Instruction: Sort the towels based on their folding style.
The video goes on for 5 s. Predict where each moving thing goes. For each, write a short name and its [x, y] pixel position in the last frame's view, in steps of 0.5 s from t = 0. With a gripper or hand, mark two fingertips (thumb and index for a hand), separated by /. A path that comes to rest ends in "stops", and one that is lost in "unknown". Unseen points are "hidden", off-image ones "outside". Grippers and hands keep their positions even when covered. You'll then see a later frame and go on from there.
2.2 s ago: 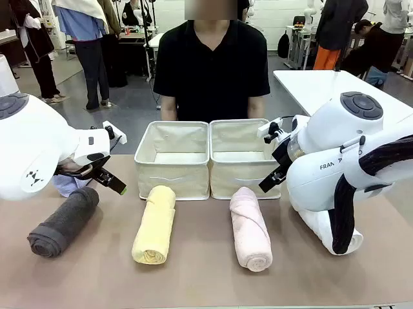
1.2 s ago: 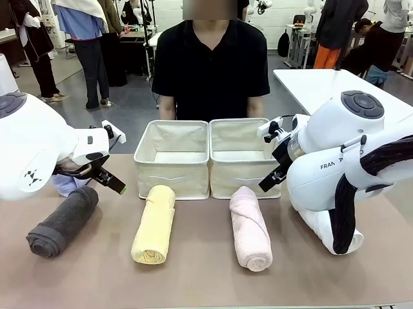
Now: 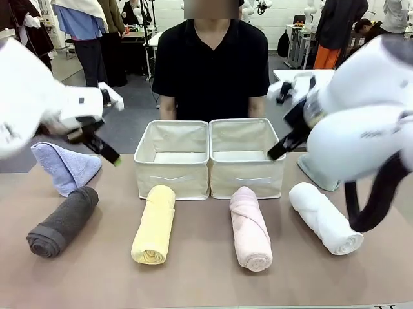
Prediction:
robot's left gripper: [120, 164]/[99, 149] [98, 112]/[75, 93] [96, 110]/[71, 90] [79, 100]/[56, 86] [16, 78]/[1, 79] outside outside outside outside stops
robot's right gripper: [294, 145]/[270, 161] [323, 86]/[292, 105] [327, 83]/[295, 103] [346, 71]/[315, 82] [383, 83]/[363, 78] [395, 95]/[390, 84] [402, 104]/[392, 95] outside outside outside outside

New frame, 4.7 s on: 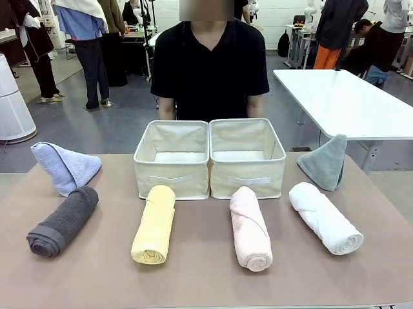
pink rolled towel: [250, 229] [250, 229] [250, 229] [250, 229] [252, 229] [263, 127] [251, 133] [238, 140] [239, 143] [240, 146] [240, 148]
hand on the right: outside outside outside [249, 199]/[279, 219] [239, 220]/[272, 236] [248, 134]/[254, 151] [242, 133]/[240, 150] [235, 133]/[227, 149] [234, 139]/[236, 153] [233, 146]/[244, 157] [233, 141]/[246, 150]
robot's left gripper: outside outside outside outside outside outside outside [12, 133]/outside [48, 151]/[27, 152] [51, 154]/[29, 151] [56, 158]/[35, 154]

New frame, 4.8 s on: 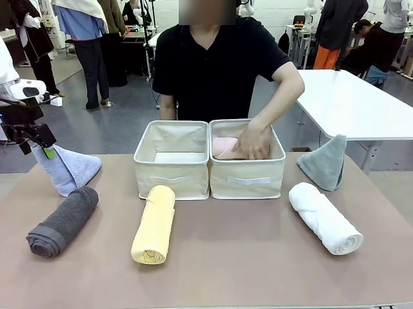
yellow rolled towel: [154, 225] [154, 225] [154, 225] [154, 225] [154, 225] [154, 225] [154, 225] [154, 225] [153, 225] [146, 203] [168, 170]
blue triangle-folded towel: [67, 167] [67, 168] [68, 168] [61, 160] [44, 141] [26, 121] [17, 112] [42, 102] [22, 124] hidden hidden
hand on the right: [233, 150]/[249, 159] [232, 127]/[242, 135] [231, 104]/[235, 111] [230, 90]/[230, 97] outside outside [220, 106]/[218, 113] [182, 138]/[182, 150] [149, 192]/[165, 214] [145, 186]/[161, 222] [171, 152]/[178, 187]
robot's left gripper: [53, 156]/[32, 153] [59, 161]/[38, 157] [61, 161]/[47, 160] [57, 161]/[53, 161] [54, 148]/[50, 148] [2, 101]/outside outside outside outside outside outside

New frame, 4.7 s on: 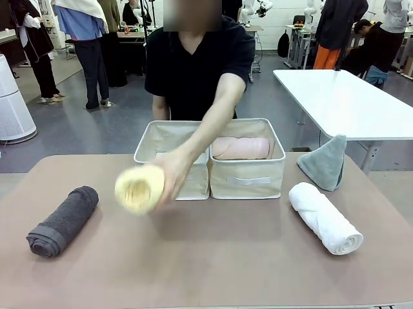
yellow rolled towel: [142, 187] [186, 159] [230, 131] [245, 128] [243, 143] [242, 152] [242, 156] stops
blue triangle-folded towel: hidden hidden [35, 116] [44, 117] [58, 118] [97, 111] [128, 115] [142, 127] [154, 137] [161, 141] [168, 143]
hand on the right: [147, 165]/[158, 207] [187, 143]/[191, 173] [228, 120]/[224, 139] [241, 118]/[233, 134] [236, 131]/[227, 149] [233, 145]/[225, 160] [218, 149]/[228, 163] [216, 152]/[229, 164] [220, 154]/[233, 164] [248, 151]/[246, 162] [246, 153]/[246, 164]
robot's left gripper: outside outside outside [29, 96]/[30, 93] [30, 95]/[31, 92] [75, 89]/[77, 85] [114, 91]/[115, 88] [130, 101]/[132, 98] [142, 114]/[144, 112] [150, 119]/[151, 117] [161, 123]/[162, 120]

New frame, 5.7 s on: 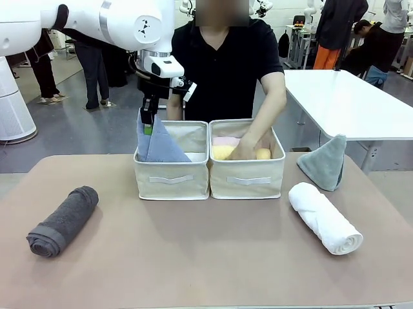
blue triangle-folded towel: [161, 150] [161, 156] [161, 160] [161, 162] [158, 163] stops
hand on the left: outside outside outside outside outside outside outside outside [193, 94]/[196, 101] [149, 138]/[137, 143] [77, 212]/[41, 213]
hand on the right: [226, 159]/[238, 168] [237, 158]/[243, 167] [244, 151]/[243, 162] [280, 98]/[294, 100] outside outside outside outside outside outside outside
robot's left gripper: [150, 132]/[152, 130] [150, 140]/[152, 138] [151, 148]/[152, 146] [150, 155]/[155, 144] [151, 154]/[156, 145] [151, 154]/[157, 141] [149, 144]/[155, 132] [34, 65]/[54, 60] outside outside outside

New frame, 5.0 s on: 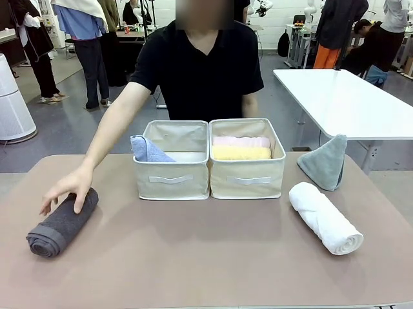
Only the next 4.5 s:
dark gray rolled towel: [63, 221] [65, 220] [73, 136] [194, 86] [247, 133] [244, 158] hidden hidden hidden hidden
hand on the left: [77, 212]/[41, 213] [82, 220]/[44, 216] [93, 139]/[54, 124] [188, 80]/[192, 97] [246, 125]/[257, 136] [246, 151]/[253, 159] [235, 138]/[243, 143] [222, 115]/[232, 118] [187, 104]/[193, 111] [163, 100]/[165, 109]
robot's right gripper: outside outside outside [394, 85]/[366, 75] [381, 105]/[351, 96] [377, 106]/[348, 96] [363, 121]/[335, 113] [351, 136]/[323, 131] [354, 136]/[325, 132] [350, 146]/[322, 143]

